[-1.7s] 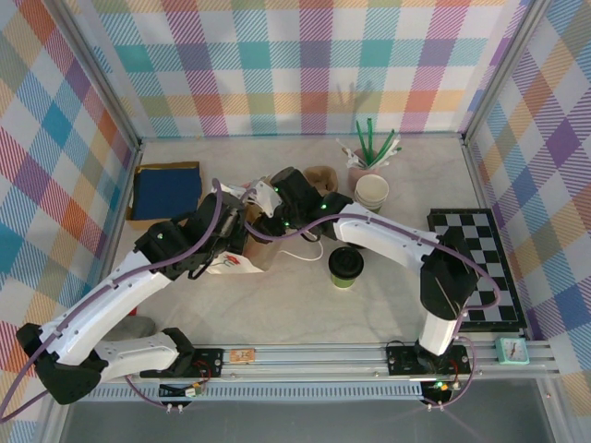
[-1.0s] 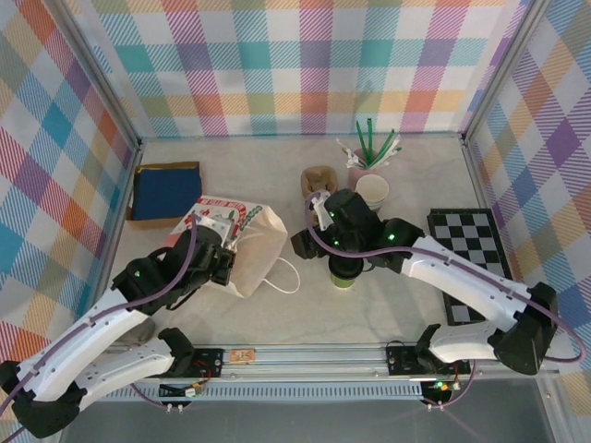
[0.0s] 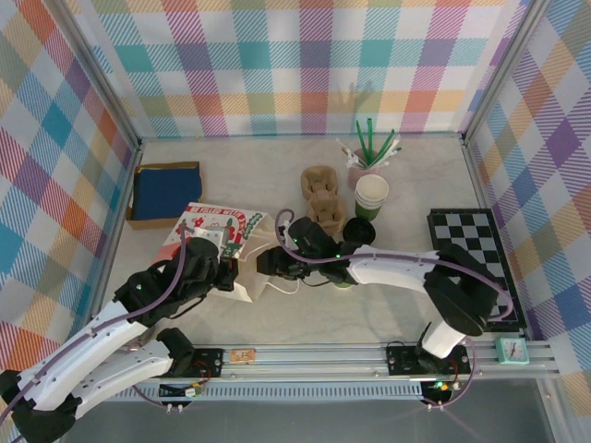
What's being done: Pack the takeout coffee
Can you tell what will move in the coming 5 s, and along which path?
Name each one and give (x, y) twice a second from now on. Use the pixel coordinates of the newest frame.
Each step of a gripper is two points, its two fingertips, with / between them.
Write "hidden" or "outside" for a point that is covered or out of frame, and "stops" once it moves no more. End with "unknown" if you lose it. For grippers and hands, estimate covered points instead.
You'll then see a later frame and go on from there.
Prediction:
printed paper bag: (217, 251) (219, 251) (223, 251) (221, 254) (214, 258) (215, 259) (227, 255) (220, 245) (215, 244) (218, 238) (224, 226)
brown pulp cup carrier: hidden hidden hidden hidden hidden hidden hidden (258, 255) (277, 251) (286, 260) (285, 277)
robot's left gripper: (235, 262)/(236, 262) (240, 261)/(241, 261) (247, 262)/(247, 262) (247, 262)/(247, 262) (243, 260)/(243, 260) (237, 262)/(238, 262) (240, 259)/(240, 259) (238, 268)/(238, 268) (231, 261)/(231, 261) (214, 245)/(215, 245) (197, 231)/(197, 231)
robot's right gripper: (257, 266)/(267, 269) (241, 262)/(247, 266) (228, 263)/(237, 272) (215, 255)/(224, 263) (205, 261)/(215, 269) (207, 272)/(208, 273) (231, 259)/(231, 259) (258, 242)/(258, 242) (279, 248)/(279, 248) (299, 259)/(299, 259) (297, 273)/(297, 273)

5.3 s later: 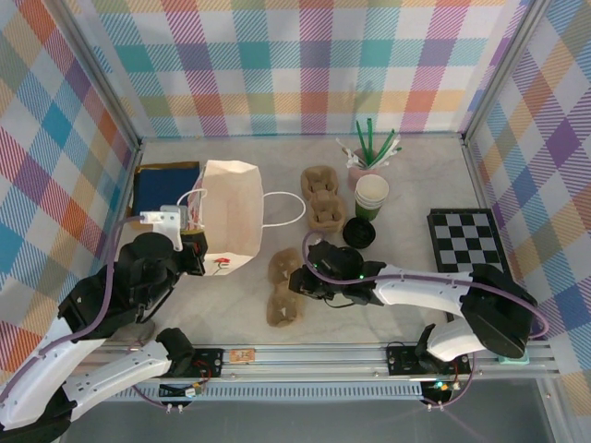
printed paper bag: (227, 220) (227, 218) (229, 217) (241, 221) (241, 225) (243, 227) (244, 228) (248, 227) (256, 230) (246, 233) (240, 234)
brown pulp cup carrier: (284, 287) (290, 289) (294, 290) (296, 289) (296, 289) (296, 290) (299, 293) (303, 298) (332, 289) (306, 249) (261, 210)
robot's left gripper: (203, 232)/(203, 232) (206, 223)/(206, 223) (208, 221)/(209, 221) (213, 224)/(213, 224) (214, 226)/(214, 226) (217, 229)/(217, 229) (218, 230)/(219, 230) (223, 228)/(223, 228) (227, 231)/(230, 229) (201, 234)/(223, 228) (178, 239)/(206, 233)
robot's right gripper: (290, 284)/(296, 286) (281, 280)/(298, 269) (297, 315)/(303, 281) (292, 307)/(294, 277) (293, 307)/(293, 282) (293, 302)/(294, 285) (293, 302)/(293, 292) (298, 305)/(298, 293) (326, 296)/(327, 280) (299, 258)/(300, 241) (252, 217)/(252, 199)

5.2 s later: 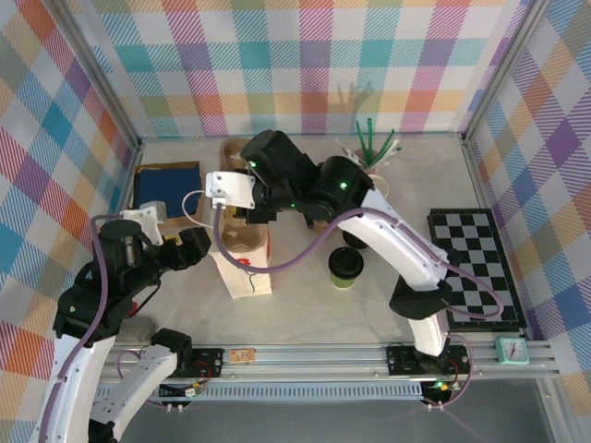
printed paper bag: (240, 234) (240, 234) (242, 236) (250, 243) (256, 252) (259, 258) (260, 261) (258, 264) (256, 266) (254, 266) (260, 264)
brown pulp cup carrier: (241, 195) (236, 185) (240, 198) (249, 216) (255, 230) (258, 237) (259, 242) (259, 247) (258, 251) (257, 254) (262, 258)
robot's left gripper: (179, 237)/(206, 231) (182, 235)/(208, 228) (184, 234)/(209, 228) (186, 231)/(211, 225) (187, 231)/(212, 224) (187, 231)/(212, 224) (188, 235)/(212, 229) (183, 236)/(207, 229) (200, 228)/(202, 227) (199, 228)/(200, 228) (195, 230)/(196, 229)
robot's right gripper: (236, 202)/(237, 185) (228, 187)/(229, 171) (236, 206)/(235, 191) (247, 223)/(246, 209) (254, 241)/(253, 228) (255, 247)/(254, 233) (256, 254)/(255, 243) (253, 263)/(252, 253) (250, 261)/(249, 251) (252, 258)/(251, 248) (259, 259)/(259, 250)

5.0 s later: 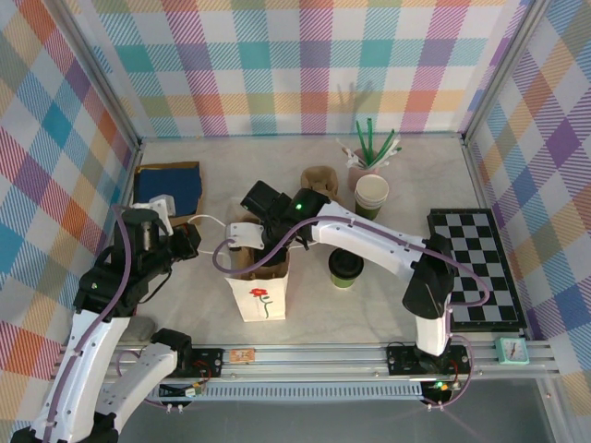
printed paper bag: (260, 264) (260, 264) (261, 264) (261, 264) (260, 264) (262, 263) (268, 264) (244, 258) (235, 255) (249, 261) (257, 263)
brown pulp cup carrier: (262, 258) (263, 258) (265, 259) (266, 260) (267, 261) (267, 261) (273, 265) (250, 264) (239, 262) (255, 272) (265, 277)
robot's left gripper: (195, 230)/(196, 229) (196, 230)/(197, 229) (197, 228)/(197, 227) (197, 228)/(198, 228) (200, 226)/(201, 225) (206, 221)/(206, 221) (210, 222)/(210, 222) (213, 222)/(213, 222) (213, 223)/(213, 223) (216, 225)/(217, 224) (214, 216)/(233, 211)
robot's right gripper: (259, 259)/(259, 250) (261, 262)/(261, 252) (261, 266)/(261, 250) (257, 266)/(257, 241) (251, 269)/(253, 236) (248, 262)/(253, 226) (245, 251)/(255, 215) (229, 235)/(247, 203) (221, 232)/(239, 195) (255, 207)/(280, 171) (280, 200)/(314, 182)

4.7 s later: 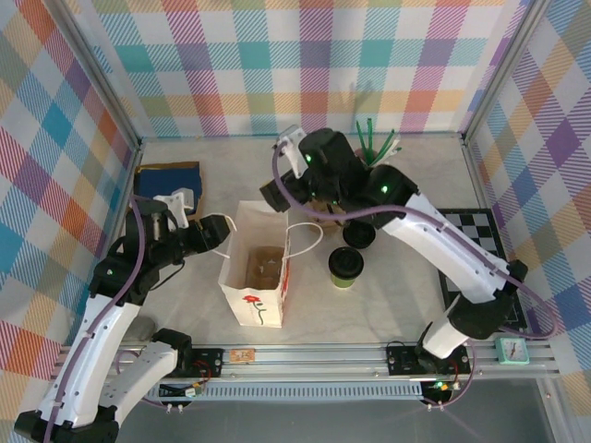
printed paper bag: (257, 264) (257, 264) (249, 255) (239, 244) (241, 247) (247, 248) (259, 233) (273, 233) stops
brown pulp cup carrier: (264, 277) (265, 277) (258, 264) (248, 246) (253, 243) (257, 246) (266, 244) (276, 251) stops
robot's left gripper: (211, 227)/(227, 222) (228, 226)/(247, 224) (236, 235)/(237, 235) (213, 228)/(214, 229) (211, 235)/(212, 235) (212, 235)/(213, 235) (232, 218)/(232, 218) (241, 216)/(242, 215) (226, 216)/(254, 208) (209, 206)/(244, 199) (193, 206)/(229, 199)
robot's right gripper: (269, 186)/(302, 160) (279, 209)/(310, 194) (285, 209)/(313, 197) (297, 198)/(324, 186) (294, 208)/(321, 194) (294, 210)/(326, 192) (331, 215)/(368, 208) (332, 243)/(368, 243) (333, 250)/(368, 260) (330, 255)/(365, 267) (324, 256)/(357, 268)

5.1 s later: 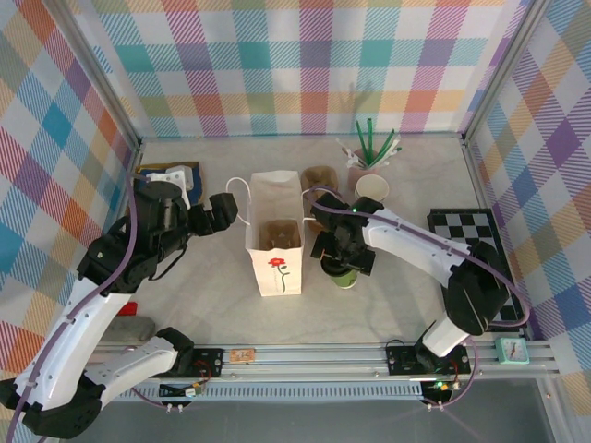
green coffee cup with black lid: (340, 268) (346, 273) (353, 274) (352, 272) (353, 273) (352, 273) (350, 272) (349, 272) (350, 272) (352, 270) (355, 268)
robot's right gripper: (324, 257)/(357, 268) (332, 256)/(367, 269) (337, 263)/(371, 275) (337, 262)/(371, 275) (337, 255)/(371, 269) (337, 262)/(370, 276) (336, 264)/(369, 278) (332, 267)/(364, 280) (332, 266)/(364, 280) (334, 271)/(364, 284) (335, 273)/(362, 285)

